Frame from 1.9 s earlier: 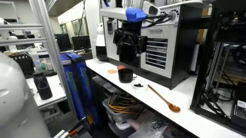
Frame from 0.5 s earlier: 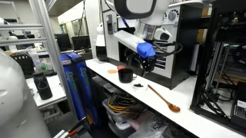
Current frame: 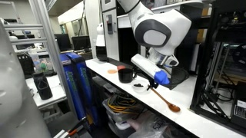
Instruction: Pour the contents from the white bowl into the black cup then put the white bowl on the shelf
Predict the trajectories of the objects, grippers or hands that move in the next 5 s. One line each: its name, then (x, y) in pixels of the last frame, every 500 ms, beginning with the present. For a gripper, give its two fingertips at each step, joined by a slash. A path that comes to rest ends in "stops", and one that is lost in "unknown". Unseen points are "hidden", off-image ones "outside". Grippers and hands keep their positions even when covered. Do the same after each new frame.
gripper: (147, 89)/(135, 79) (154, 90)/(141, 81) (152, 89)/(140, 81) (153, 88)/(142, 81) (151, 90)/(141, 82) (151, 92)/(141, 83) (148, 90)/(142, 85) (145, 88)/(144, 87) stops

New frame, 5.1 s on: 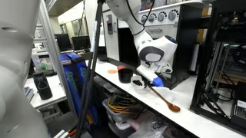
white bowl: (138, 82) (138, 82) (138, 82) (139, 80) (141, 74) (140, 71) (139, 68) (137, 67) (135, 67) (133, 67) (133, 65)
small dark pieces: (138, 82) (138, 82) (138, 82) (139, 80) (141, 73) hidden hidden hidden hidden hidden hidden
gripper: (145, 88)/(145, 87) (145, 88)/(145, 87) (145, 88)/(145, 87) (146, 85)/(146, 85) (149, 76)/(149, 76) (149, 70)/(148, 70) (148, 66)/(147, 66) (144, 65)/(143, 65) (140, 64)/(140, 64) (140, 64)/(139, 64) (140, 62)/(140, 62)

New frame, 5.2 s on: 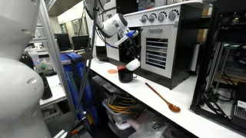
gripper: (139, 61)/(139, 61) (138, 60)/(137, 60) (137, 59)/(136, 60) (134, 56)/(134, 57) (134, 57)/(134, 58) (135, 58)/(135, 58) (136, 57)/(135, 57) (135, 56)/(134, 57) (133, 56)/(133, 56) stops

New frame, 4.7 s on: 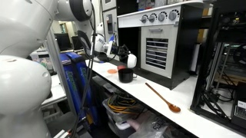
white bowl: (132, 61) (132, 61) (132, 61) (132, 61) (132, 61) (132, 61) (132, 61) (132, 58) (131, 57) (130, 57) (129, 56)
gripper: (133, 54)/(132, 55) (133, 54)/(132, 55) (133, 54)/(133, 55) (133, 54)/(132, 55) (133, 54)/(132, 55) (133, 54)/(132, 55) (132, 54)/(132, 55) (132, 52)/(132, 53) (131, 49)/(131, 50) (129, 50)/(129, 51) (128, 50)/(128, 51)

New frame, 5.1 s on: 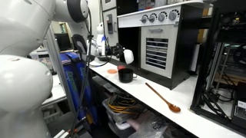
white bowl: (128, 56) (127, 57) (127, 56) (127, 55) (127, 54) (127, 54) (126, 53) (126, 52) (129, 50) stops
gripper: (128, 50)/(128, 51) (125, 50)/(125, 51) (125, 50)/(125, 50) (125, 49)/(125, 49) (124, 49)/(125, 49) (124, 48)/(124, 49) (123, 48)/(123, 48) (122, 47)/(122, 48) (127, 44)/(127, 45) (129, 42)/(129, 42) (128, 44)/(128, 45)

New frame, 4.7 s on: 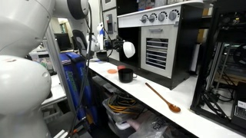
white bowl: (129, 49) (127, 49) (124, 49) (123, 48) (122, 47) (123, 47) (121, 46) (120, 45) (121, 43) (121, 42) (124, 44)
gripper: (128, 42)/(128, 43) (127, 46)/(127, 46) (126, 44)/(126, 44) (124, 40)/(124, 41) (126, 41)/(126, 41) (127, 41)/(126, 42) (123, 43)/(123, 43) (122, 42)/(122, 42) (121, 42)/(121, 42) (120, 42)/(120, 42) (122, 45)/(122, 45)

